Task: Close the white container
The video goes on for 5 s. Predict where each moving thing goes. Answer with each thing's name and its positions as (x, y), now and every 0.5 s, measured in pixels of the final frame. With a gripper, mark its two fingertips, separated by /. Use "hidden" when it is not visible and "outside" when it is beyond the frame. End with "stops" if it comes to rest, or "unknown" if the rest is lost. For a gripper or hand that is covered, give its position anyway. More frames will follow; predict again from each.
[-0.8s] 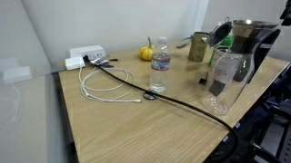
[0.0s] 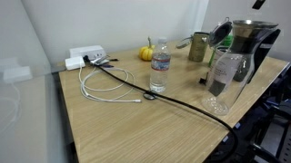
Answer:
white container's hinged lid: (221, 34) (221, 34) (221, 34) (221, 34) (221, 34) (221, 34) (221, 34) (222, 34) (225, 38) (226, 43) (227, 46)
gripper: (259, 3)/(256, 8) (230, 6)/(224, 10) (221, 10)/(216, 13) (213, 18)/(211, 19) (211, 22)/(211, 22) (213, 27)/(213, 27) (215, 30)/(215, 30) (219, 27)/(219, 27) (224, 26)/(224, 26) (228, 29)/(228, 29) (236, 28)/(236, 28)

